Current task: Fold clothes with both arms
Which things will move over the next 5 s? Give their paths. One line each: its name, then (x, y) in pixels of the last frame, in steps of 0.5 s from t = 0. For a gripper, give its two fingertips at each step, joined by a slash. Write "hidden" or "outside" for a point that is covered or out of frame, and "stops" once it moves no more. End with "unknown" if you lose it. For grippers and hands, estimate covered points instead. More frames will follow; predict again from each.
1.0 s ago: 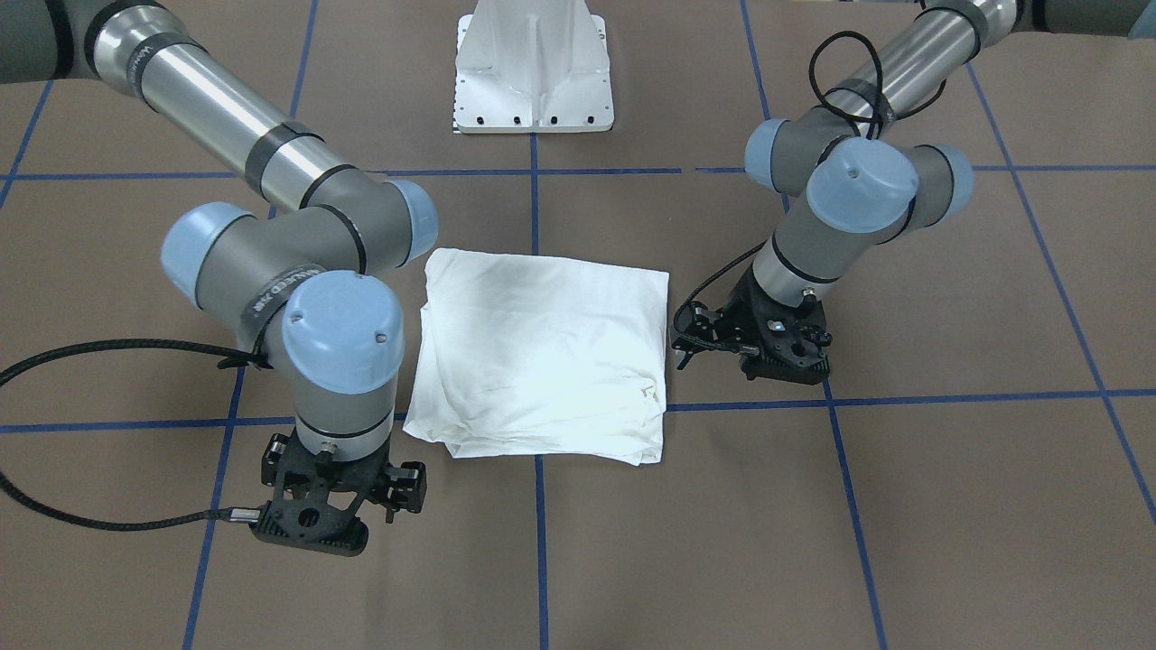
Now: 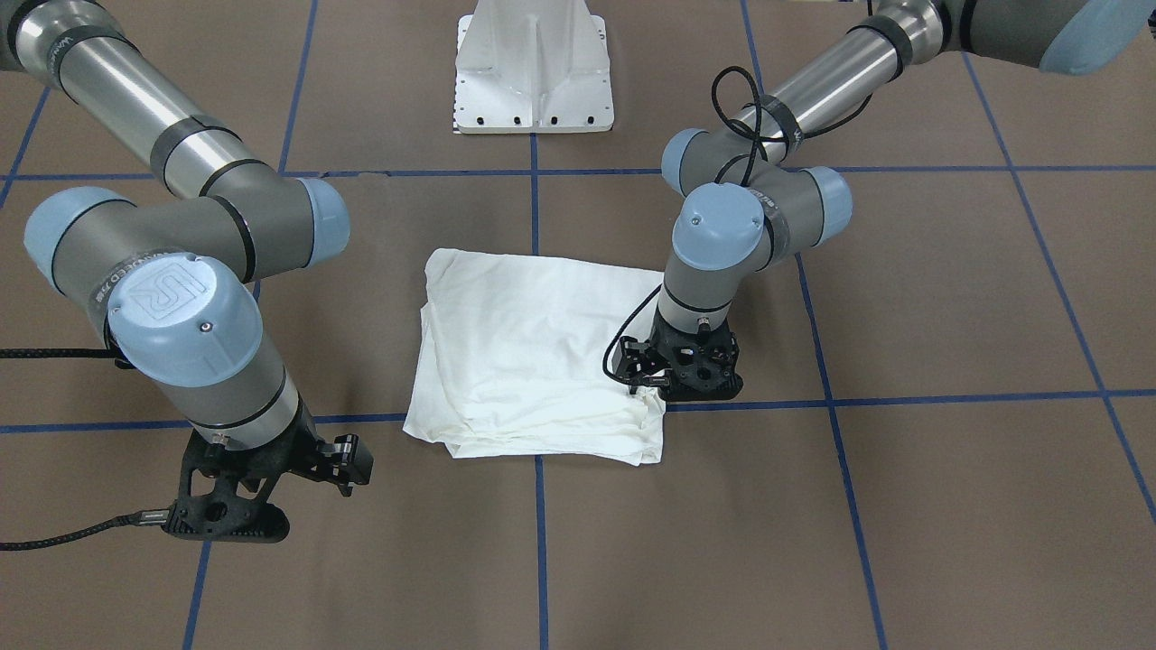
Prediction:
robot's left gripper: (697, 387)/(634, 388) (697, 396)/(634, 399) (719, 443)/(652, 448) (805, 469)/(729, 466) (992, 423)/(903, 404) outside/(1105, 318) outside outside outside stops
robot's right gripper: (346, 488)/(261, 485) (345, 488)/(260, 485) (338, 486)/(254, 484) (220, 471)/(129, 485) outside outside outside outside outside outside outside

